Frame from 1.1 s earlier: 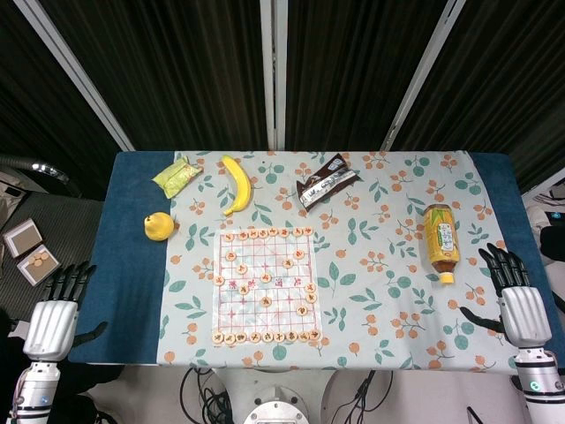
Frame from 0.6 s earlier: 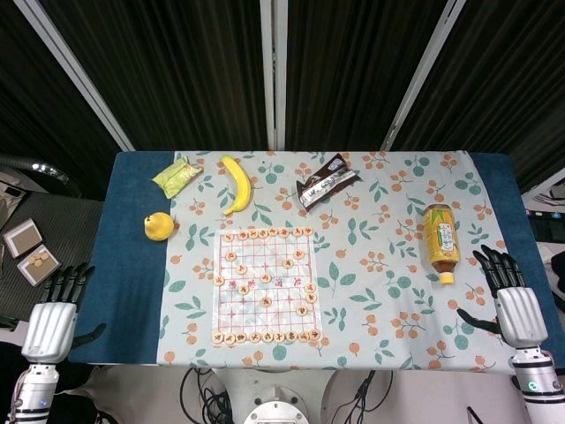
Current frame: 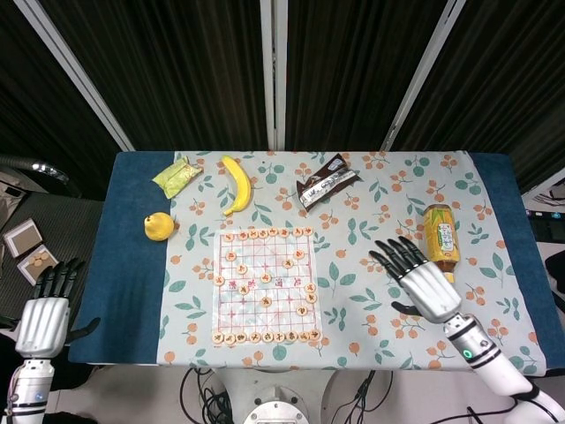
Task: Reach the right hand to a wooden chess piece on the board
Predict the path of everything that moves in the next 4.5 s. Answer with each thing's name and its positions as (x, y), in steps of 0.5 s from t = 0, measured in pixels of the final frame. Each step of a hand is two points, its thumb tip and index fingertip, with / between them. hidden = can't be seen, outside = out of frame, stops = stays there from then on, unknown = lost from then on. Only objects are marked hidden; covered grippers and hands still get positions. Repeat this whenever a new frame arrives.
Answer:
round wooden chess piece: (311, 298) (311, 298) (311, 298) (311, 298) (311, 298) (311, 298) (311, 296) (311, 290) stops
left robot hand: (99, 319)/(84, 262) (92, 323)/(74, 267) (89, 328)/(70, 272) (87, 329)/(69, 273) (86, 329)/(67, 273) (86, 329)/(66, 274) (85, 329)/(66, 274) (84, 329)/(65, 274) stops
right robot hand: (392, 304)/(370, 253) (349, 310)/(311, 271) (328, 311)/(293, 278) (323, 308)/(295, 283) (317, 304)/(297, 285) (315, 303)/(302, 290) (314, 302)/(305, 292) (313, 295)/(305, 285) (314, 291)/(298, 272) (366, 290)/(348, 248)

